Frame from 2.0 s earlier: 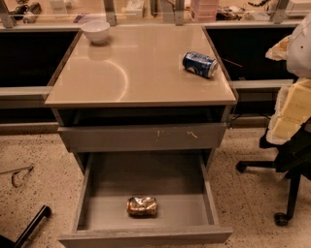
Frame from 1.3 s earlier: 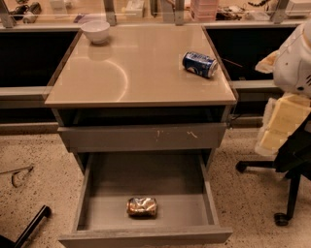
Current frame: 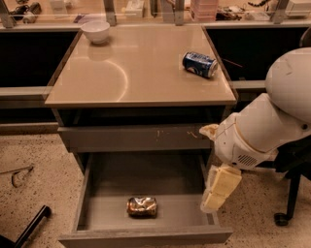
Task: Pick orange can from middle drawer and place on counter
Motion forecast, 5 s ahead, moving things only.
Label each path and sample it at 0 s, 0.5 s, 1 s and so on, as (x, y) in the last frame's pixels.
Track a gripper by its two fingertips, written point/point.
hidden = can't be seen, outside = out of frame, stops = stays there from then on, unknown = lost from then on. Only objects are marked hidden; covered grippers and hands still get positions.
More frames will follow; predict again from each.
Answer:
gripper with yellow fingers: (200, 130)/(207, 210) (193, 134)/(198, 209) (186, 137)/(190, 208) (178, 139)/(181, 205) (169, 139)/(171, 198) (172, 141)/(171, 197) (172, 144)/(170, 199) (177, 153)/(173, 201) (178, 160)/(175, 204) (178, 161)/(175, 206) (175, 166)/(172, 211)

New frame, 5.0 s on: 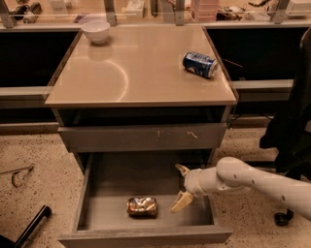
crushed orange can: (142, 207) (142, 207) (142, 207) (142, 207) (142, 207) (142, 206) (140, 204) (141, 201) (142, 191) (142, 182) (139, 175)
gripper with yellow fingers: (175, 166)/(172, 211) (171, 167)/(169, 212) (163, 172)/(161, 218) (154, 178)/(152, 225) (146, 181)/(144, 226) (139, 183)/(138, 224) (136, 190)/(135, 217) (137, 191)/(135, 212) (138, 182)/(137, 202) (136, 171)/(136, 194) (133, 164)/(133, 188)

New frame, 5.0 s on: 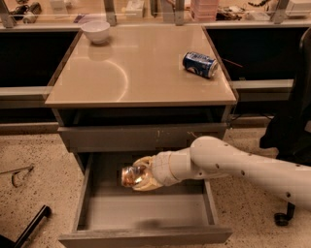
crushed orange can: (139, 175) (131, 163) (129, 153) (122, 128) (116, 109) (112, 92) (108, 74) (104, 68) (102, 76) (101, 73) (101, 73)
gripper with yellow fingers: (133, 164)/(133, 188) (125, 152)/(126, 178) (122, 141)/(123, 168) (116, 115)/(118, 142) (110, 95)/(112, 123) (107, 77)/(110, 106) (104, 60)/(108, 89) (100, 54)/(102, 82) (99, 63)/(99, 88) stops

